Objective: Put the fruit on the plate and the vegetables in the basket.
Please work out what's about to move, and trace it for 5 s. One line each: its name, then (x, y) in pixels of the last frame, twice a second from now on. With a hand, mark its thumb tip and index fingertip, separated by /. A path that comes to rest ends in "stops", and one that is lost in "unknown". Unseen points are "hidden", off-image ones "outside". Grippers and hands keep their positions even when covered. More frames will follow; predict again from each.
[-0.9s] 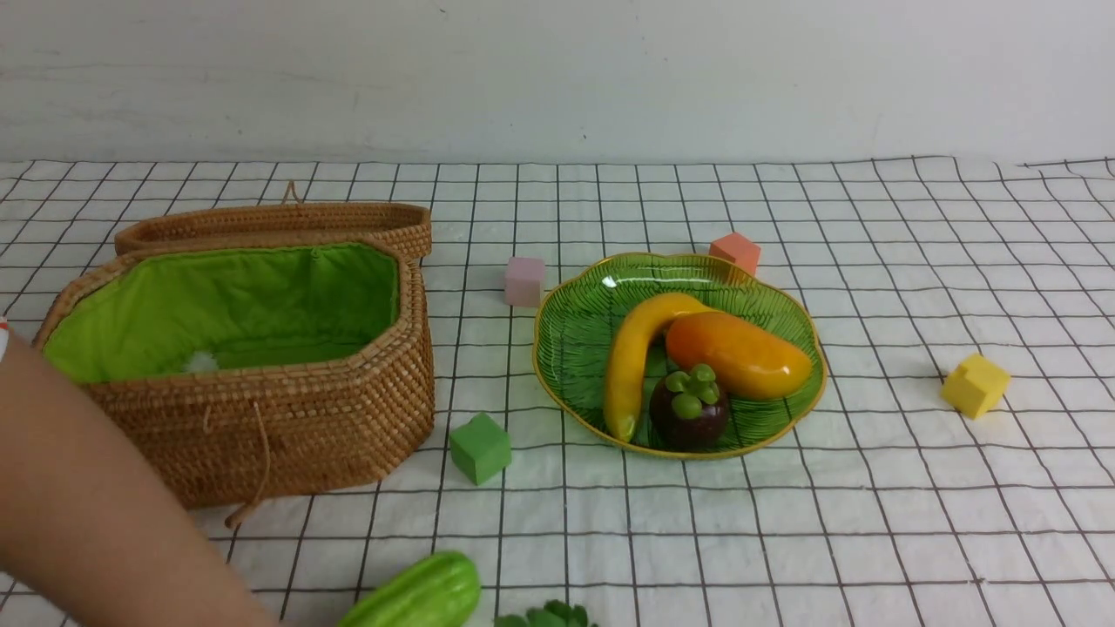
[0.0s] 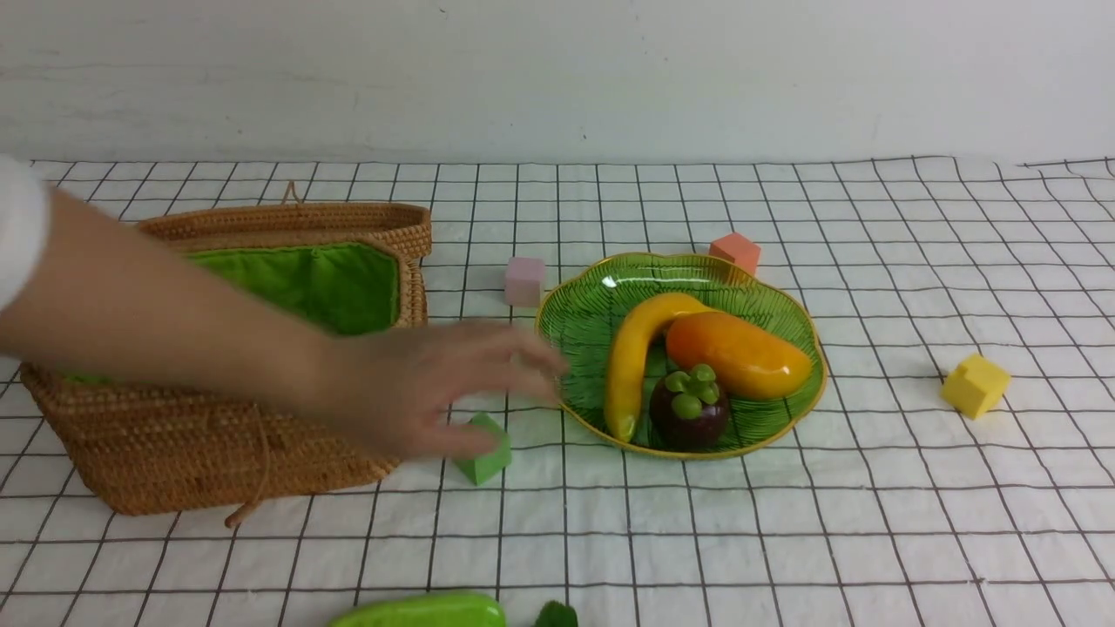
yellow banana: (641, 348) (645, 326) (662, 530) (666, 571) (666, 571) (653, 560) (639, 547) stops
orange mango: (739, 355) (739, 355) (739, 355) (746, 358) (806, 540) (818, 623) (800, 625) stops
dark purple mangosteen: (690, 409) (690, 409) (690, 409) (679, 409) (667, 553) hidden hidden hidden hidden hidden hidden
human hand: (495, 442)/(559, 394) (589, 387)/(641, 354) (724, 420)/(747, 356) (736, 406)/(760, 335) (755, 555)/(833, 499) outside outside outside outside outside outside

